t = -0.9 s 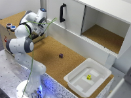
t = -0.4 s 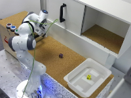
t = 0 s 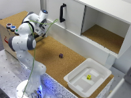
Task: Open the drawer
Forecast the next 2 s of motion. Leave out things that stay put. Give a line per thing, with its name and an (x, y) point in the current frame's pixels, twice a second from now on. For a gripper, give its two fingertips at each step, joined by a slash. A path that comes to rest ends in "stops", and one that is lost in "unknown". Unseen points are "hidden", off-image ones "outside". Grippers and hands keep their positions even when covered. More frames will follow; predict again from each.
gripper: (41, 34)/(36, 30) (42, 36)/(36, 31) (41, 37)/(36, 33) (40, 39)/(36, 34) (40, 39)/(35, 34)

